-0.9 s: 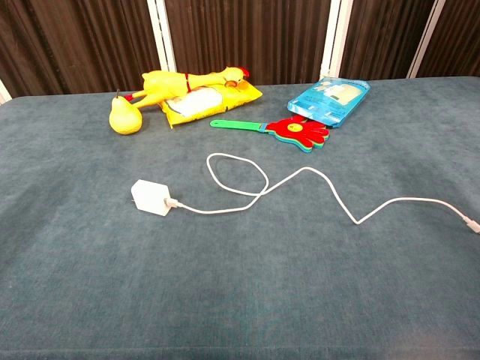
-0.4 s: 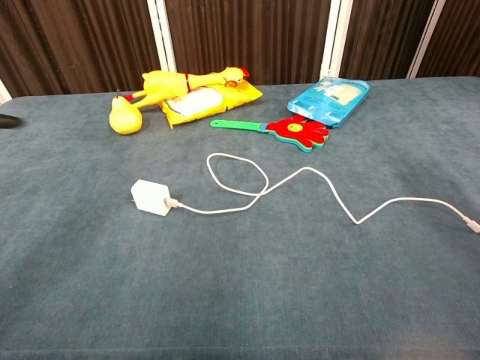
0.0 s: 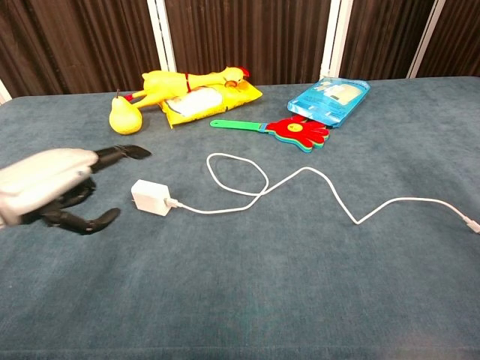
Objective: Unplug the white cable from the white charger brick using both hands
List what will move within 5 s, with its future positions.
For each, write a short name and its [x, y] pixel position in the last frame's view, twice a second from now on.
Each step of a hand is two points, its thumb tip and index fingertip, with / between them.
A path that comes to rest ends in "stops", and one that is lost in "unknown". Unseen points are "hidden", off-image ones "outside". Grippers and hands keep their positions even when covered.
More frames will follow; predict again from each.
white charger brick: [151, 197] [151, 197] [153, 196] [158, 193] [159, 194] [160, 180] [163, 173] [164, 170] [163, 168] stops
left robot hand: [119, 211]/[151, 155] [145, 208]/[169, 172] [147, 206]/[162, 186] [157, 200]/[163, 181] [157, 201]/[165, 179] [159, 187]/[165, 164] [163, 178]/[167, 156] [165, 176]/[169, 153] [164, 175]/[168, 152] stops
right robot hand: outside outside outside outside outside outside [215, 175]/[216, 144] [191, 173]/[197, 155] [184, 170]/[191, 156] stops

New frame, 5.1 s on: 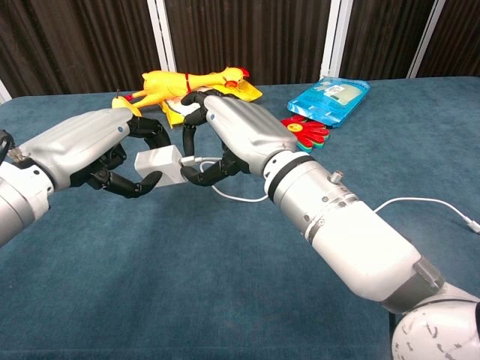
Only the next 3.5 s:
white charger brick: [160, 166] [158, 163] [157, 159] [149, 156] [130, 173] [128, 200] stops
white USB cable: [303, 184] [302, 184] [304, 184] [310, 186] [325, 183] [340, 179] stops
left robot hand: [161, 173]/[165, 149] [159, 170]/[164, 147] [158, 165]/[163, 142] [149, 163]/[155, 141] [130, 178]/[138, 159] [125, 203]/[136, 184] [94, 190]/[120, 152] [14, 166]/[50, 102]
right robot hand: [181, 169]/[189, 157] [180, 166]/[188, 155] [183, 165]/[192, 155] [203, 165]/[214, 156] [262, 173]/[268, 165] [301, 173]/[291, 159] [340, 178]/[312, 106] [460, 173]/[419, 71]

